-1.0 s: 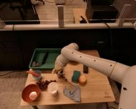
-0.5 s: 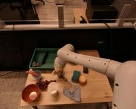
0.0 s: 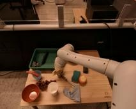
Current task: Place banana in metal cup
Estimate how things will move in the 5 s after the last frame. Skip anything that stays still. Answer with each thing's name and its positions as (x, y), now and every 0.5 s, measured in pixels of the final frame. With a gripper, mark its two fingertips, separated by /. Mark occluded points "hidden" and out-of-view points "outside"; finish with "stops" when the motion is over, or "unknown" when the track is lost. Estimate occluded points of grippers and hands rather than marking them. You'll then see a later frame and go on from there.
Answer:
robot's right gripper: (58, 74)/(54, 67) (60, 75)/(53, 64) (59, 72)/(49, 62) (57, 70)/(45, 61) stops

